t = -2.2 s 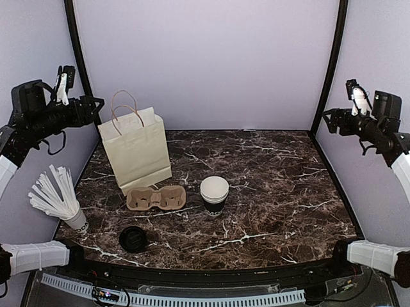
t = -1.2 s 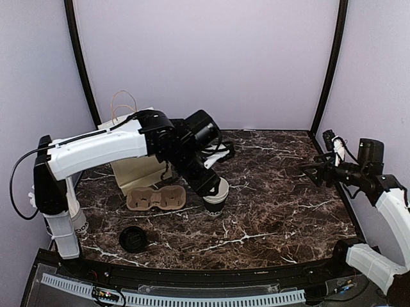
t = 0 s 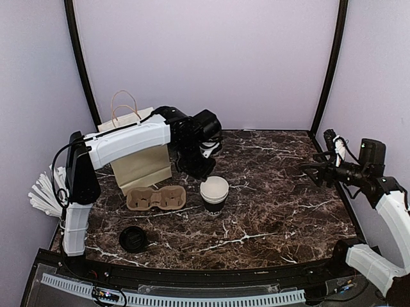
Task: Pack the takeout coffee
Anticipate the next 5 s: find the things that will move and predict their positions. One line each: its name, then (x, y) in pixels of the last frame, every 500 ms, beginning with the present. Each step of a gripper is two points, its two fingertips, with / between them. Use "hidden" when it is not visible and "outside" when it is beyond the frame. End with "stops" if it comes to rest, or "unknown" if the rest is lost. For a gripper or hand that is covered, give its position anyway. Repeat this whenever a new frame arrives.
black paper cup: (215, 194) (214, 194) (214, 192) (222, 190) (244, 185) (246, 180) (247, 182) (246, 182) (245, 183) (243, 188) (231, 198)
black paper cup: (215, 198) (214, 198) (214, 196) (222, 193) (244, 189) (247, 183) (248, 184) (247, 185) (247, 186) (244, 191) (232, 201)
robot's left gripper: (204, 180)/(206, 181) (204, 180)/(205, 181) (204, 181)/(205, 182) (210, 178)/(211, 179) (235, 173)/(235, 173) (237, 169)/(238, 170) (237, 172)/(238, 172) (235, 173)/(235, 173) (236, 171)/(237, 172) (235, 176)/(236, 177) (217, 185)/(218, 185)
robot's right gripper: (303, 167)/(314, 157) (302, 168)/(313, 158) (302, 168)/(313, 158) (295, 169)/(303, 161) (268, 169)/(272, 167) (263, 175)/(267, 174) (262, 175)/(266, 175) (266, 170)/(271, 171) (262, 175)/(266, 177) (259, 184)/(269, 186) (271, 172)/(281, 172)

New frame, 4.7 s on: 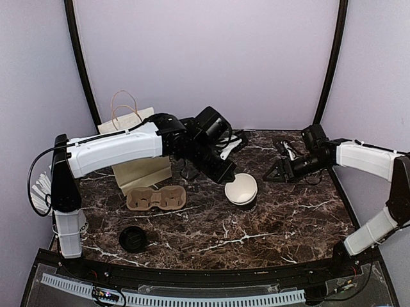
black paper cup: (242, 191) (224, 203) (216, 208) (216, 208) (216, 208) (218, 210) (218, 211) (223, 197) (230, 180) (237, 178) (243, 180)
black paper cup: (243, 193) (224, 206) (216, 212) (216, 212) (216, 212) (218, 214) (218, 214) (224, 201) (232, 182) (240, 180) (246, 182)
robot's left gripper: (232, 180)/(233, 180) (209, 190)/(210, 191) (205, 182)/(215, 188) (223, 201)/(231, 210) (224, 210)/(229, 217) (225, 215)/(227, 217) (226, 212)/(229, 215) (227, 210)/(228, 212) (236, 176)/(237, 177) (238, 171)/(239, 171) (243, 174)/(244, 174)
robot's right gripper: (264, 178)/(274, 179) (272, 174)/(282, 173) (272, 174)/(282, 174) (273, 174)/(283, 173) (273, 176)/(283, 174) (273, 175)/(283, 174) (273, 175)/(283, 173) (274, 176)/(284, 174) (260, 163)/(268, 162) (255, 165)/(264, 165) (249, 169)/(258, 169)

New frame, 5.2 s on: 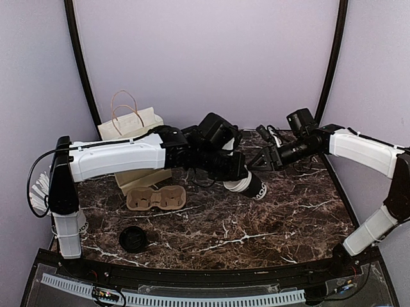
black paper cup: (244, 182) (242, 183) (238, 185) (238, 177) (236, 172) (232, 177) (233, 173) (227, 171) (231, 173) (217, 197) (212, 208)
black paper cup: (247, 184) (245, 185) (241, 187) (241, 179) (239, 174) (236, 179) (239, 176) (246, 185) (270, 200) stops
robot's left gripper: (246, 176)/(247, 176) (244, 179)/(245, 179) (241, 178)/(242, 178) (242, 164)/(243, 164) (238, 163)/(240, 163) (232, 167)/(234, 167) (233, 162)/(235, 162) (230, 162)/(231, 162) (231, 163)/(233, 163) (225, 184)/(227, 184) (214, 208)/(219, 210)
robot's right gripper: (248, 168)/(257, 169) (247, 172)/(257, 173) (245, 171)/(255, 172) (254, 174)/(267, 174) (254, 158)/(265, 154) (241, 170)/(250, 161) (234, 171)/(244, 161) (249, 170)/(263, 166) (252, 161)/(264, 154) (266, 190)/(273, 176) (270, 204)/(276, 190)

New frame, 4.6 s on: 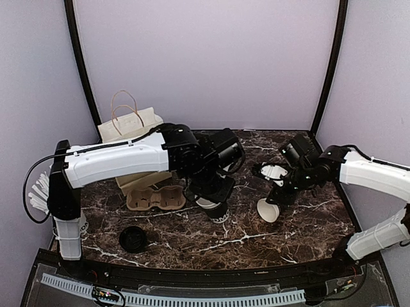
black paper cup: (213, 205) (212, 209) (210, 213) stops
black paper cup: (274, 205) (272, 202) (269, 199) (268, 198) hidden hidden hidden (308, 152) (312, 164) (309, 166) hidden
robot's left gripper: (221, 197)/(222, 198) (213, 208)/(221, 211) (206, 199)/(218, 203) (191, 184)/(205, 187) (189, 182)/(202, 183) (188, 185)/(201, 187) (185, 185)/(198, 187) (186, 189)/(198, 191) (178, 189)/(191, 192) (164, 190)/(179, 194) (135, 214)/(151, 219)
robot's right gripper: (268, 201)/(274, 185) (270, 205)/(276, 190) (273, 204)/(279, 190) (259, 198)/(266, 184) (269, 191)/(273, 182) (279, 188)/(281, 181) (287, 170)/(287, 170) (316, 149)/(316, 148) (323, 160)/(323, 160) (323, 151)/(329, 152) (293, 170)/(300, 164)

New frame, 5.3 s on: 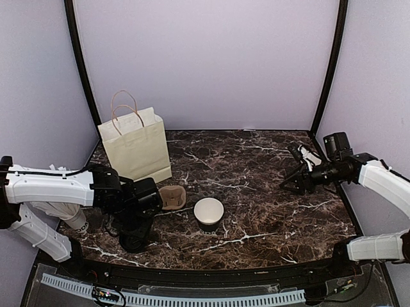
black plastic lid: (133, 239) (133, 239) (144, 222) (156, 206) (175, 184) (209, 152) (219, 146) (220, 148) (222, 149) (222, 150) (226, 154)
robot's left gripper: (135, 233)/(148, 237) (139, 241)/(148, 245) (146, 242)/(148, 243) (147, 223)/(149, 224) (189, 176)/(191, 177) (221, 146)/(222, 147) (226, 151)/(228, 151) (227, 150)/(228, 150) (227, 151)/(228, 152) (224, 152)/(229, 155) (186, 165)/(197, 168)
robot's right gripper: (281, 186)/(286, 179) (280, 185)/(285, 178) (280, 186)/(285, 179) (280, 186)/(284, 179) (270, 165)/(274, 154) (249, 140)/(246, 131) (240, 142)/(230, 140) (234, 144)/(223, 145) (234, 145)/(221, 149) (231, 148)/(221, 151) (228, 157)/(228, 152)

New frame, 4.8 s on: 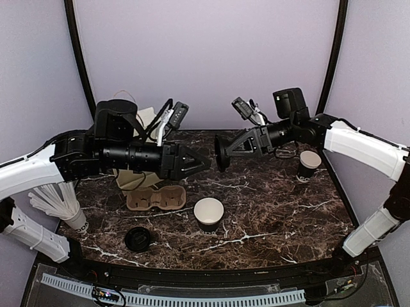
black paper cup: (209, 215) (209, 215) (209, 215) (221, 209) (224, 207) stops
black plastic lid: (222, 153) (236, 157) (241, 164) (244, 169) (241, 173) (232, 188) (225, 198) (223, 200) stops
robot's left gripper: (201, 161)/(210, 164) (170, 205)/(184, 211) (183, 219)/(195, 227) (209, 218)/(220, 226) (206, 219)/(217, 227) (183, 219)/(194, 225) (183, 219)/(194, 225) (182, 221)/(193, 226) (184, 211)/(198, 217) (193, 195)/(206, 198) (200, 198)/(208, 199)
robot's right gripper: (227, 153)/(224, 151) (238, 162)/(242, 150) (244, 171)/(248, 156) (247, 176)/(250, 160) (243, 180)/(246, 163) (231, 198)/(233, 181) (227, 205)/(228, 186) (226, 207)/(227, 186) (229, 203)/(229, 180) (256, 212)/(256, 186) (246, 215)/(247, 194)

